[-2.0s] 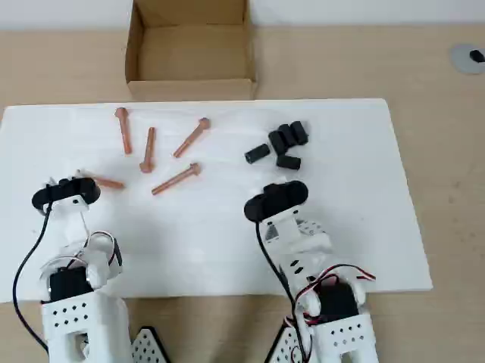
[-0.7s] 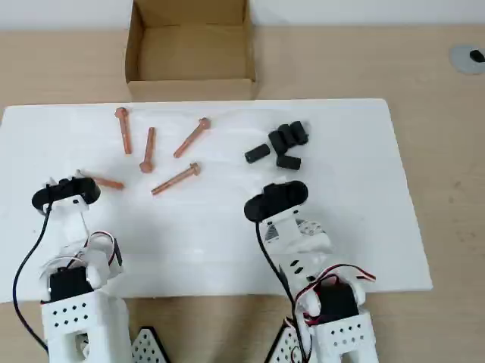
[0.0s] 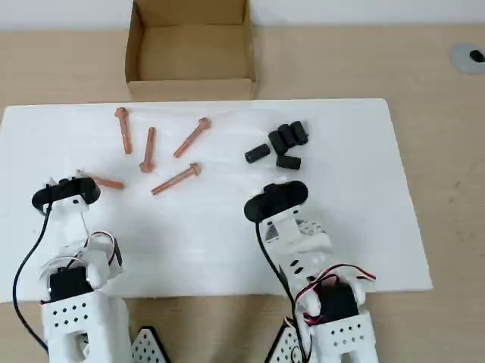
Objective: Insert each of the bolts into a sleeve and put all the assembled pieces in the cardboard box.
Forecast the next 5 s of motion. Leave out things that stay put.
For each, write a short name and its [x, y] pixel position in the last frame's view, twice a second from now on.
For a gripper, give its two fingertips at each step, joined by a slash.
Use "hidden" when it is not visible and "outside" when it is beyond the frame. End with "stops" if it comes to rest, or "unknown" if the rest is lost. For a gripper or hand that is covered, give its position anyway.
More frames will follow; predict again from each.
left gripper: [78, 199]/[85, 198] [78, 199]/[85, 198] [78, 199]/[85, 198] [78, 199]/[85, 198] [78, 199]/[85, 198] [78, 199]/[85, 198] [77, 199]/[84, 198] [77, 193]/[86, 191] [78, 178]/[91, 173] [99, 154]/[118, 142] [109, 133]/[132, 120]
right gripper: [274, 203]/[281, 200] [274, 203]/[281, 200] [274, 203]/[281, 200] [274, 203]/[281, 200] [274, 203]/[281, 201] [273, 203]/[280, 201] [272, 203]/[279, 201] [276, 188]/[283, 186] [287, 151]/[295, 149] [305, 129]/[313, 129] [318, 123]/[326, 123]

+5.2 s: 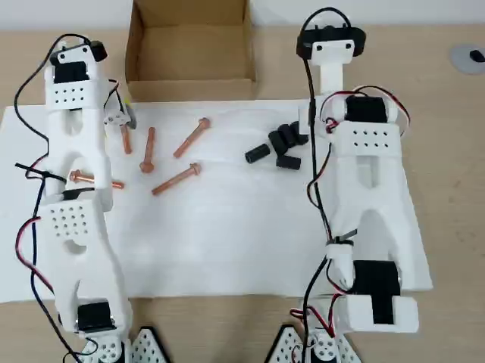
copper-coloured bolt: [124, 130] [125, 130] [130, 130] [131, 124] [118, 116] [100, 131] [72, 168] [60, 187] stops
left gripper: [106, 127]/[130, 115] [113, 126]/[136, 117] [125, 128]/[141, 123] [128, 121]/[135, 119] [114, 112]/[122, 110] [95, 129]/[104, 127] [68, 173]/[78, 169] [57, 193]/[67, 189] stops
right gripper: [321, 123]/[329, 123] [321, 123]/[329, 123] [321, 123]/[329, 123] [321, 124]/[329, 124] [313, 142]/[323, 141] [300, 170]/[311, 160] [296, 174]/[304, 152] [293, 171]/[302, 146] [290, 168]/[301, 145] [288, 169]/[299, 146] [286, 168]/[294, 148]

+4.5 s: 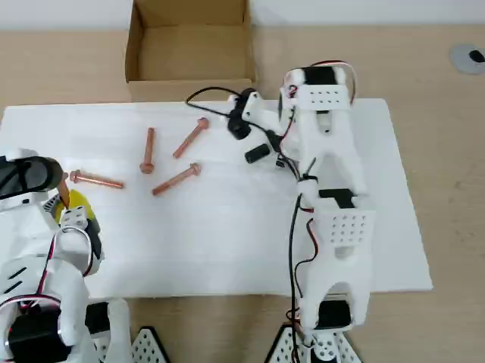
copper-coloured bolt: [62, 188] [63, 189] [63, 189] [62, 191] [51, 199] [41, 206] [37, 208] [57, 185] [78, 162] [109, 160] [142, 163]
black sleeve: [289, 162] hidden hidden hidden hidden hidden hidden hidden [206, 202] [193, 209] [177, 219]
left gripper: [59, 194]/[70, 190] [59, 194]/[70, 190] [60, 194]/[70, 190] [58, 195]/[69, 191] [48, 202]/[60, 197] [38, 209]/[52, 203] [35, 210]/[50, 204] [56, 188]/[71, 182] [78, 166]/[93, 161] [108, 165]/[123, 161] [141, 169]/[155, 166]
right gripper: [288, 169]/[299, 146] [286, 168]/[294, 148] [284, 167]/[289, 151] [281, 165]/[285, 152] [274, 160]/[281, 147] [267, 154]/[276, 143] [256, 155]/[268, 144] [231, 179]/[242, 168] [205, 203]/[217, 193] [186, 215]/[198, 203] [169, 225]/[181, 209]

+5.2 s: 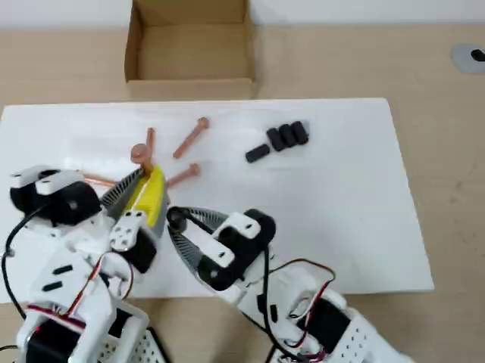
copper-coloured bolt: [145, 162] [158, 168] [170, 174] [165, 172] [163, 171] [165, 176] [168, 179] [173, 176] [177, 174] [175, 173] [190, 180]
black sleeve: [177, 219] [180, 221] [184, 224] [181, 225] [181, 221] [182, 222] [183, 223] [185, 221] [187, 220] [187, 219] [197, 211]
left gripper: [143, 168]/[157, 166] [155, 173]/[168, 171] [166, 178]/[180, 177] [161, 176]/[175, 176] [159, 175]/[174, 175] [161, 179]/[176, 180] [164, 183]/[178, 183] [168, 180]/[182, 181] [172, 177]/[185, 179] [171, 177]/[183, 179] [184, 192]/[193, 193]
right gripper: [169, 225]/[181, 209] [172, 227]/[184, 212] [176, 230]/[186, 215] [174, 230]/[185, 216] [175, 227]/[186, 212] [176, 227]/[186, 211] [176, 227]/[187, 212] [179, 226]/[189, 211] [181, 225]/[191, 210] [181, 225]/[192, 209] [192, 216]/[202, 202]

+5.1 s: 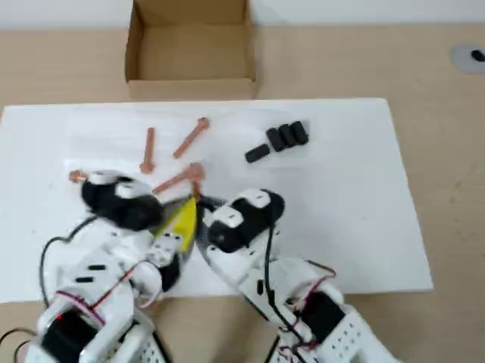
copper-coloured bolt: [196, 183] [197, 197] [214, 185] hidden hidden [190, 4] hidden [228, 58] [229, 60] [231, 64] [231, 64]
black sleeve: [201, 208] [200, 209] [215, 194] [205, 98] [195, 20] [192, 21] [194, 50] hidden hidden hidden [233, 76]
left gripper: [189, 197]/[196, 198] [188, 201]/[196, 203] [115, 213]/[176, 216] [90, 200]/[152, 191] [71, 192]/[133, 173] [74, 197]/[136, 179] [74, 197]/[136, 179] [74, 197]/[136, 179] [70, 199]/[131, 181] [62, 202]/[123, 184] [57, 187]/[101, 159]
right gripper: [196, 213]/[206, 199] [196, 213]/[207, 199] [206, 197]/[223, 185] [196, 100]/[212, 92] [186, 21]/[203, 16] [184, 24]/[200, 19] [192, 54]/[206, 49] [215, 64]/[229, 61] [225, 69]/[242, 66] [227, 70]/[248, 65] [232, 70]/[252, 65]

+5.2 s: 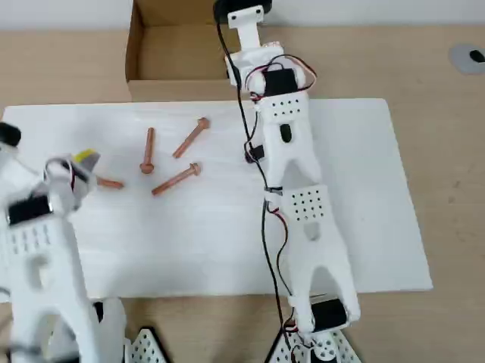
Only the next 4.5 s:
copper-coloured bolt: [96, 180] [96, 180] [97, 179] [100, 176] [97, 174] [67, 165] [39, 161] [34, 166] [32, 186] [42, 202]
left gripper: [55, 181]/[92, 150] [79, 199]/[94, 153] [83, 193]/[96, 157] [88, 180]/[96, 168] [86, 175]/[92, 167] [54, 162]/[60, 154] [25, 155]/[32, 149] [24, 164]/[34, 158] [28, 185]/[39, 177] [38, 199]/[49, 191]
right gripper: [233, 70]/[253, 65] [240, 66]/[260, 62] [240, 67]/[260, 64] [241, 67]/[260, 64] [243, 68]/[262, 64] [246, 72]/[265, 68] [255, 80]/[275, 76] [263, 108]/[284, 105] [260, 149]/[281, 145] [247, 149]/[268, 152]

